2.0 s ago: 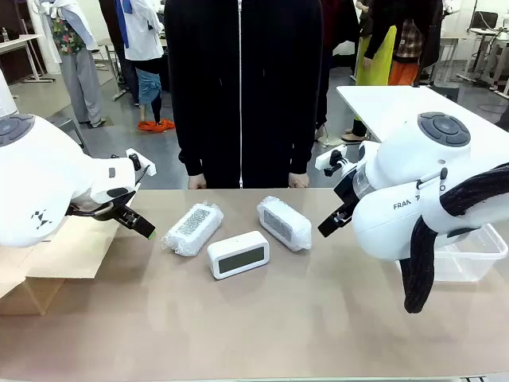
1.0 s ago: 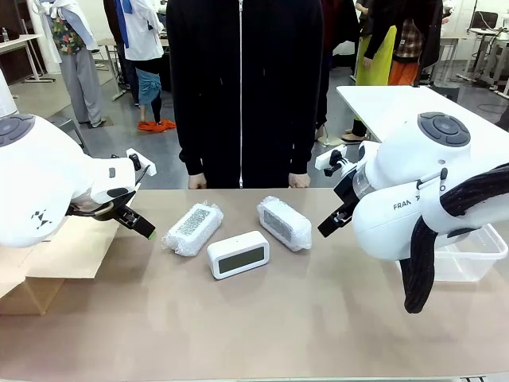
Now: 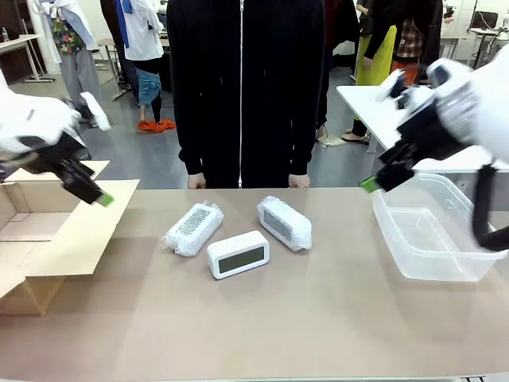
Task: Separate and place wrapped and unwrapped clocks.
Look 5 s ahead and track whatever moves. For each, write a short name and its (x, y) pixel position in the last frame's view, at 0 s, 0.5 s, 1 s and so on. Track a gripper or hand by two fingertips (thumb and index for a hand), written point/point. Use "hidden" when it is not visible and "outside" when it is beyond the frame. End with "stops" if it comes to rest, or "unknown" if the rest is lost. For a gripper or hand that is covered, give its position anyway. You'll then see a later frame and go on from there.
hand on the left: (204, 189)/(196, 192) (204, 189)/(196, 192) (204, 189)/(196, 192) (203, 182)/(195, 186) (200, 150)/(190, 157) (203, 154)/(192, 169) (207, 166)/(196, 190) (206, 165)/(195, 191) (207, 162)/(196, 188) stops
hand on the right: (291, 187)/(299, 190) (290, 187)/(298, 190) (290, 187)/(298, 190) (290, 187)/(298, 190) (290, 187)/(298, 190) (297, 184)/(303, 188) (305, 181)/(309, 185) (307, 184)/(312, 188) (293, 189)/(300, 193) stops
robot's left gripper: (105, 200)/(88, 176) (59, 173)/(44, 149) (55, 169)/(41, 144) (53, 170)/(40, 144) (52, 170)/(39, 144) (52, 170)/(39, 144) (52, 170)/(39, 144) (52, 170)/(39, 144) (52, 170)/(40, 144) (119, 146)/(103, 130) (191, 150)/(167, 152)
robot's right gripper: (386, 159)/(371, 185) (419, 135)/(414, 163) (405, 142)/(401, 168) (398, 151)/(392, 175) stops

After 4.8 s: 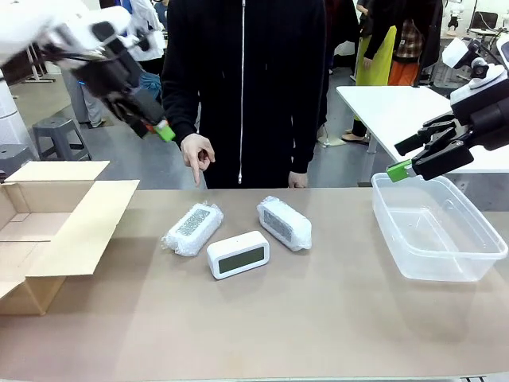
hand on the left: (205, 160)/(197, 185) (207, 160)/(198, 183) (206, 160)/(198, 184) (206, 160)/(198, 184) (204, 160)/(197, 184) (204, 162)/(197, 186) (204, 162)/(197, 186) (205, 162)/(197, 186) (206, 162)/(198, 186) (207, 162)/(199, 186) (199, 130)/(189, 139)
robot's left gripper: (169, 139)/(147, 136) (202, 168)/(176, 168) (201, 171)/(175, 170) (212, 201)/(182, 200) (204, 215)/(176, 212) (205, 221)/(177, 216) (208, 224)/(180, 219) (210, 224)/(180, 221) (210, 227)/(180, 224) (209, 233)/(184, 230) (209, 228)/(184, 226)

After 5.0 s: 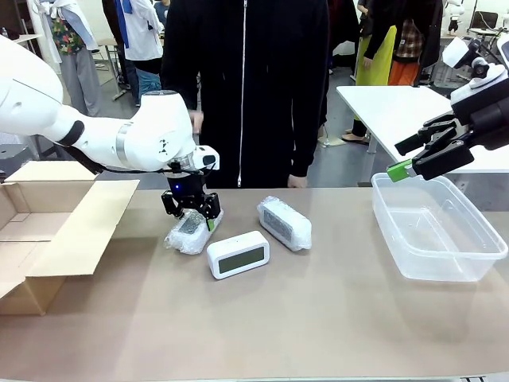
bubble-wrapped clock: (194, 228) (183, 219) (167, 198) (154, 181) (153, 181) (153, 181) (73, 181) (14, 197) (23, 212) (29, 224) (35, 233)
hand on the left: (199, 130)/(189, 139) (200, 178)/(195, 183) (201, 182)/(195, 186) stops
robot's left gripper: (209, 228)/(184, 226) (199, 217)/(171, 216) (175, 189)/(143, 188) (173, 181)/(142, 179) (172, 181)/(141, 179) (173, 181)/(141, 179) (100, 176)/(65, 183) (38, 195)/(0, 204) (53, 205)/(19, 203) (53, 227)/(20, 224) (57, 231)/(19, 228)

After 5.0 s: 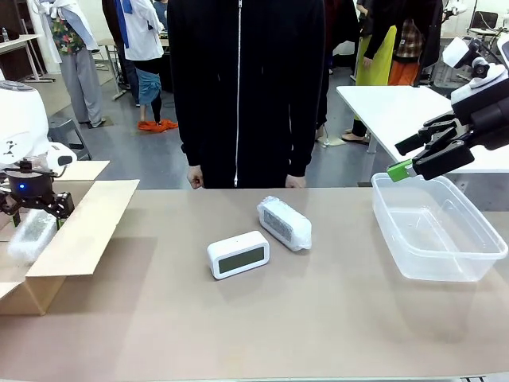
robot's left gripper: (57, 231)/(19, 228) (54, 228)/(13, 227) (43, 219)/outside (17, 192)/outside (20, 179)/outside (9, 178)/outside (9, 178)/outside (52, 100)/(17, 99) (89, 147)/(85, 138) (92, 171)/(87, 150) (83, 172)/(78, 150)

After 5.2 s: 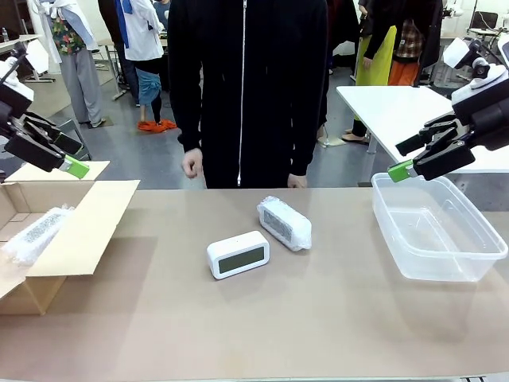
hand on the left: (199, 174)/(191, 177) (224, 111)/(210, 126) (234, 183)/(227, 207) (234, 185)/(227, 209) (232, 185)/(225, 208) (229, 183)/(224, 209) (227, 183)/(224, 209) (226, 180)/(222, 205) stops
hand on the right: (289, 187)/(297, 189) (293, 186)/(300, 188) (301, 180)/(305, 182) (302, 185)/(307, 188) (303, 185)/(309, 189) (293, 186)/(299, 189) stops
robot's right gripper: (400, 151)/(393, 175) (400, 151)/(393, 175) (400, 151)/(393, 175) (400, 151)/(393, 175) (400, 151)/(393, 175) (371, 135)/(362, 160) (287, 155)/(273, 182) (284, 172)/(274, 198) (268, 183)/(263, 212) (236, 210)/(241, 240) (234, 214)/(242, 241)

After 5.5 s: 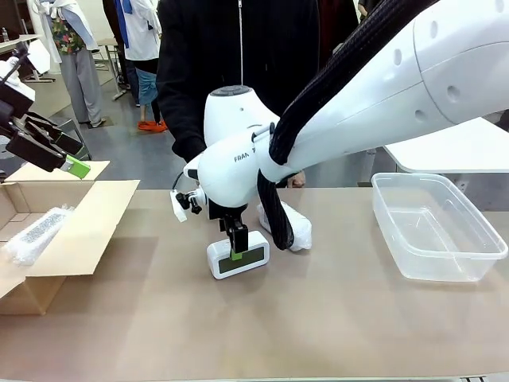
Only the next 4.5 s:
white digital clock: (238, 255) (238, 255) (238, 255) (238, 255) (237, 250) (241, 222) (252, 200) (249, 204) stops
hand on the left: (224, 180)/(220, 205) (224, 181)/(220, 205) (224, 181)/(220, 205) (223, 177)/(217, 200) (214, 160)/(206, 176) (201, 169)/(194, 174) (202, 183)/(196, 187) stops
robot's right gripper: (225, 231)/(235, 258) (232, 238)/(243, 264) (237, 247)/(244, 263) (239, 251)/(243, 260) (235, 245)/(241, 259) (241, 215)/(245, 231) (253, 192)/(256, 210) (249, 196)/(252, 214) stops

